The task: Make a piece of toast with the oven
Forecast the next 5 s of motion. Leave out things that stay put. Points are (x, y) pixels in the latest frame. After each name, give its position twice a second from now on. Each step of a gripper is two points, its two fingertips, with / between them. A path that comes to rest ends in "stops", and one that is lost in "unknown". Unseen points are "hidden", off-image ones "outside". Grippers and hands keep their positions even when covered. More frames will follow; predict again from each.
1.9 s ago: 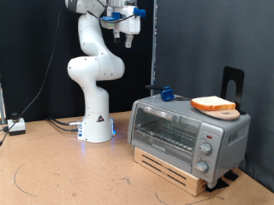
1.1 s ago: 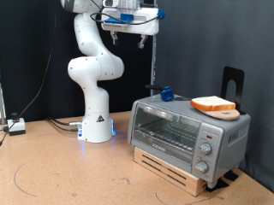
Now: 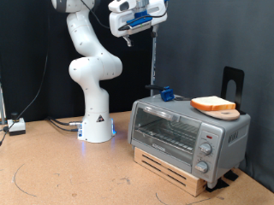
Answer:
glass oven door with handle: (164, 134) (164, 134) (164, 134) (164, 134) (164, 134) (164, 134) (164, 134) (163, 134) (162, 135) (158, 139) (155, 145)
gripper: (133, 45)/(152, 37) (143, 47)/(161, 36) (150, 61)/(169, 51) (147, 72)/(165, 61) (141, 89)/(159, 77) (142, 89)/(159, 77) (136, 98)/(153, 85) (131, 112)/(148, 100) (127, 120)/(145, 109) (115, 126)/(135, 116) (108, 135)/(130, 126)

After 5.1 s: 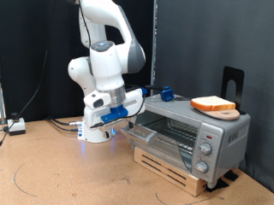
glass oven door with handle: (154, 146) (154, 146) (153, 148) (150, 153) (146, 159) (143, 166) (143, 170) stops
gripper: (108, 136)/(130, 128) (115, 140)/(137, 132) (115, 144)/(137, 136) (106, 152)/(129, 145) (99, 164)/(123, 156) (94, 179)/(118, 173) (91, 187)/(116, 181) (82, 180)/(107, 172) (104, 163)/(125, 148) (116, 140)/(134, 123) (124, 123)/(140, 105)

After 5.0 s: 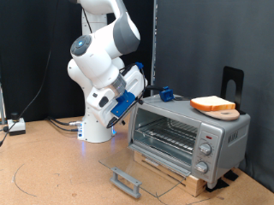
gripper: (124, 123)/(140, 105) (140, 113)/(148, 93) (153, 94)/(149, 79) (161, 86)/(154, 76) (166, 66)/(155, 58) (166, 63)/(155, 60) (155, 56)/(148, 53) (152, 57)/(144, 51) (154, 67)/(147, 61) (161, 82)/(153, 75) (167, 91)/(158, 84)

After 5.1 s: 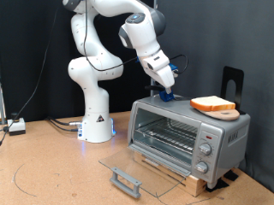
spatula with blue grip block: (167, 94) (167, 94) (167, 94) (167, 94) (167, 93) (167, 93) (167, 92) (168, 88) (168, 82) (161, 81) (143, 82)
gripper: (168, 92)/(159, 85) (172, 91)/(161, 85) (172, 93)/(161, 87) (170, 96)/(160, 89) (171, 97)/(160, 91) (170, 96)/(162, 91) (168, 95)/(163, 92) (170, 93)/(165, 89) (169, 83)/(165, 80) (162, 84)/(159, 82) (141, 86)/(140, 83)

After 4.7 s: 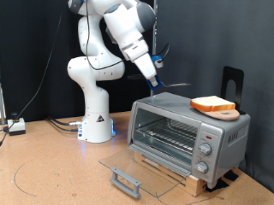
spatula with blue grip block: (156, 82) (134, 82) (130, 86) (131, 92) (135, 96) (142, 99) (151, 100) (158, 99) (164, 97) (166, 98) (163, 96)
slice of bread: (213, 103) (213, 103) (213, 103) (213, 103) (213, 103) (213, 103) (213, 103) (215, 104) (218, 105) stops
gripper: (155, 85)/(153, 83) (132, 86)/(131, 83) (125, 87)/(124, 85) (130, 96)/(129, 93) (131, 99)/(130, 96) (139, 101)/(138, 98) (149, 103)/(147, 100) (156, 102)/(154, 99) (162, 99)/(160, 97) (164, 101)/(162, 98) (161, 99)/(160, 96)

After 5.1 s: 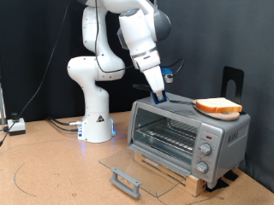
spatula with blue grip block: (162, 96) (163, 99) (165, 100) (169, 98) (170, 97) (169, 95) (170, 94) (172, 95) (177, 100) (186, 104) (191, 104)
gripper: (160, 99)/(159, 96) (157, 102)/(155, 99) (164, 103)/(162, 100) (168, 101)/(165, 97) (168, 100)/(166, 97) (168, 99)/(166, 96) (168, 95)/(165, 93) (169, 97)/(166, 93) (176, 103)/(173, 99) (184, 108)/(181, 104) (189, 107)/(186, 103)

